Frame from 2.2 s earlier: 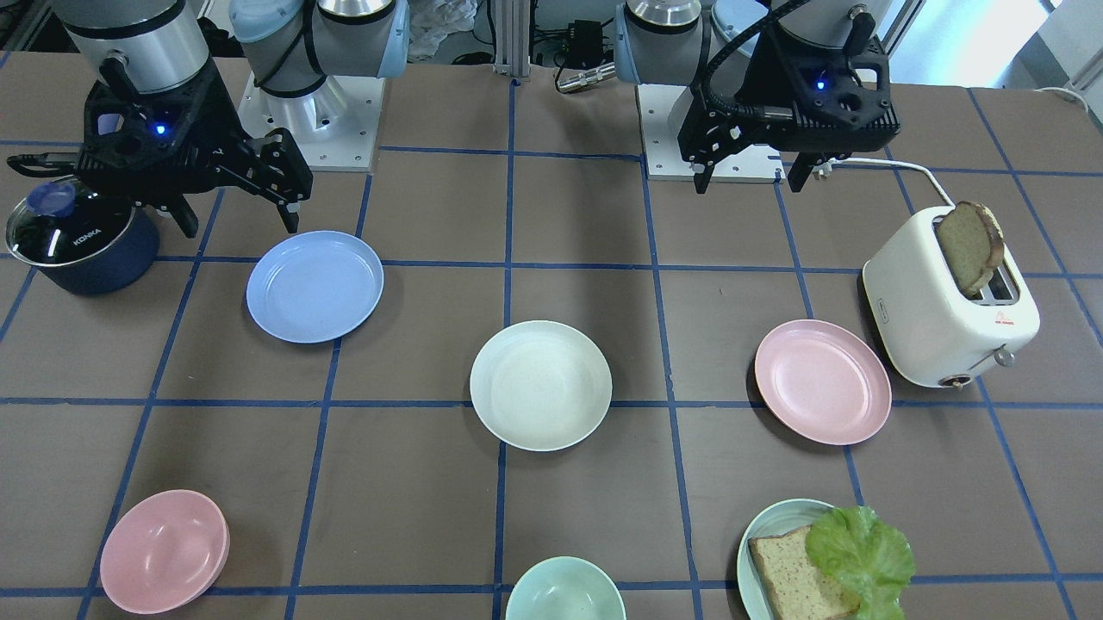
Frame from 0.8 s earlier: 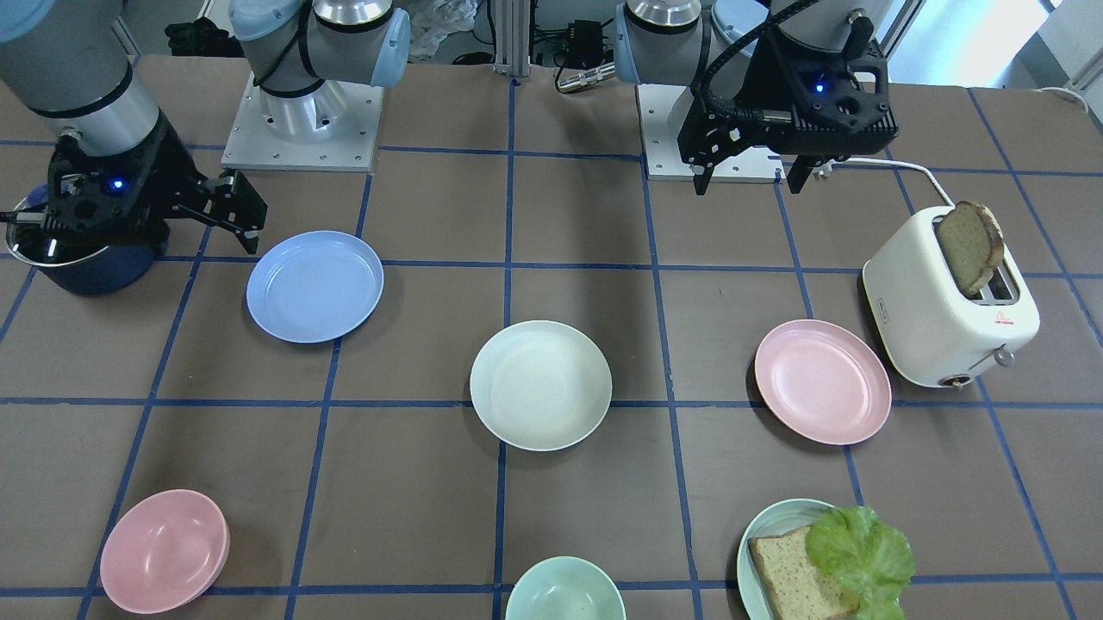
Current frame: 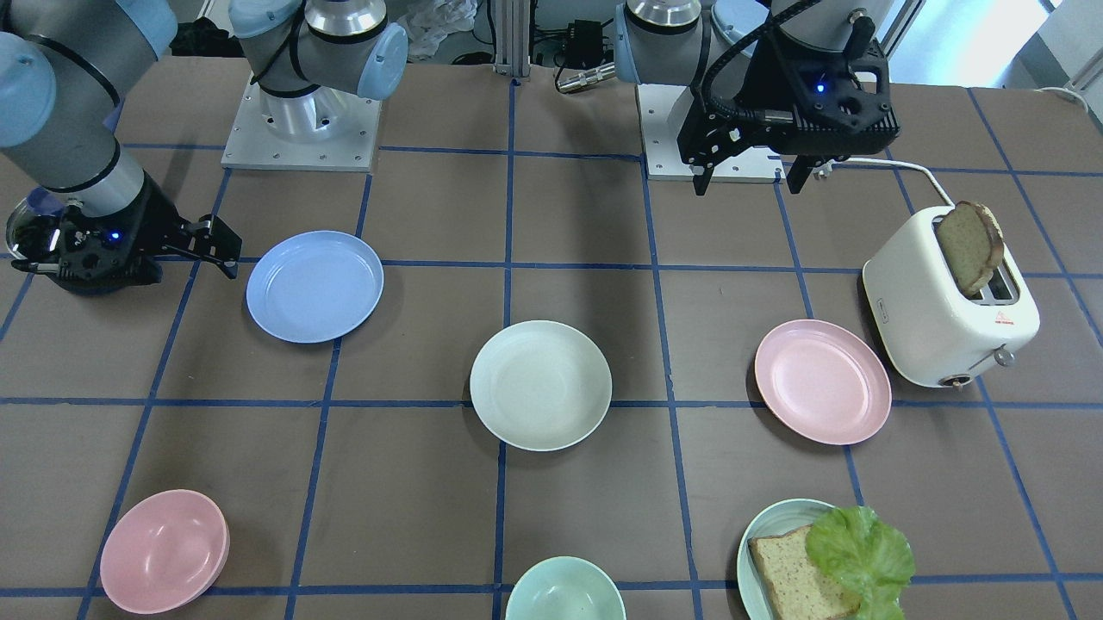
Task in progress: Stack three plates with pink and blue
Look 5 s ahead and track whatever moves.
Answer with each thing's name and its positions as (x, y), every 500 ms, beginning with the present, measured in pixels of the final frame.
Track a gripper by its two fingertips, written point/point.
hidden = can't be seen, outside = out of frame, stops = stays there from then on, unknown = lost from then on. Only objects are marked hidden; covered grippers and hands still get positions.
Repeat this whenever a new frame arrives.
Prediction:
blue plate: (314, 286) (314, 286) (314, 286) (315, 286) (315, 286) (311, 291) (307, 297) (302, 301) stops
pink plate: (822, 381) (822, 381) (822, 381) (822, 381) (822, 381) (814, 385) (803, 389) (759, 387) (643, 368) (586, 367) (562, 375)
robot's left gripper: (780, 203)/(697, 205) (758, 302)/(687, 306) (764, 359)/(702, 367) (786, 371)/(726, 379) (784, 376)/(738, 383) (754, 381)/(752, 381) (745, 384)/(743, 384) (685, 389)/(684, 389) (555, 364)/(553, 364) (481, 353)/(479, 354) (487, 357)/(457, 360)
robot's right gripper: (249, 281)/(184, 283) (275, 280)/(215, 282) (284, 284)/(227, 285) (280, 288)/(227, 288) (270, 294)/(254, 295) (259, 295)/(256, 295) (246, 295)/(244, 295) (234, 294)/(231, 294) stops

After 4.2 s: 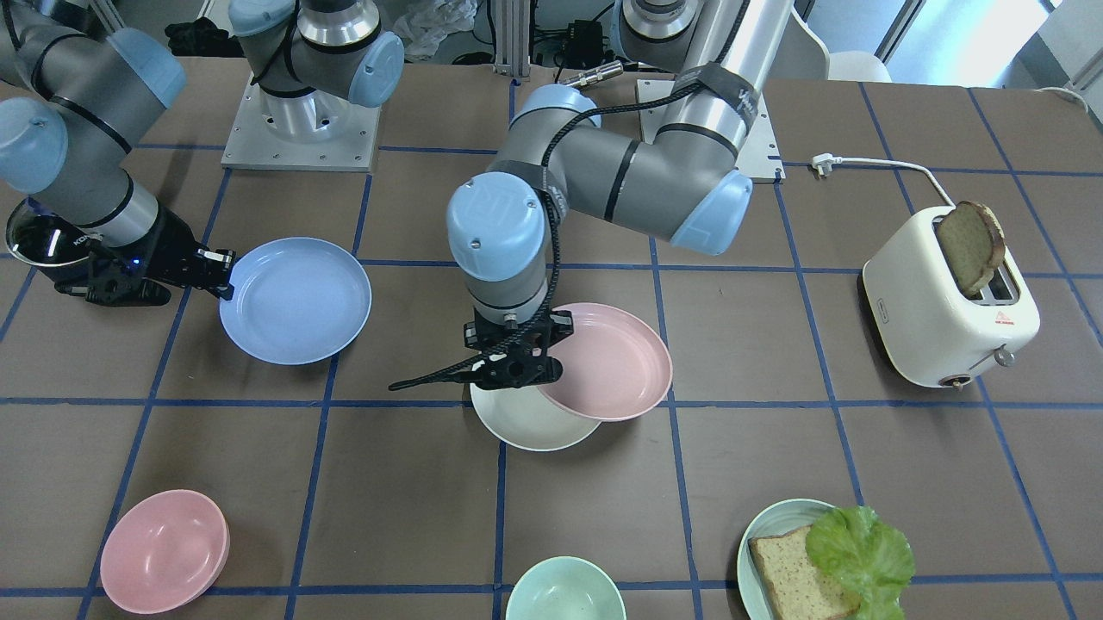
blue plate: (295, 300) (295, 300) (295, 300) (313, 312) (388, 338) (494, 361) (511, 370) (528, 378) (536, 381) stops
pink plate: (601, 362) (577, 370) (553, 378) (541, 382) (541, 382) (541, 382) (541, 382) (541, 382) hidden hidden hidden
robot's left gripper: (516, 354)/(514, 354) (476, 356)/(472, 356) (509, 357)/(461, 363) (607, 307)/(524, 311) (653, 255)/(562, 257) (717, 238)/(628, 237) (734, 222)/(650, 222) (737, 216)/(655, 215) (744, 209)/(662, 208) stops
robot's right gripper: (230, 294)/(228, 294) (231, 294)/(228, 294) (231, 294)/(228, 294) (241, 305)/(238, 305) (340, 318)/(337, 318) (433, 334)/(430, 333) (458, 347)/(455, 346) (470, 349)/(465, 347) (455, 372)/(407, 361) (370, 327)/(292, 324) (298, 218)/(210, 222)

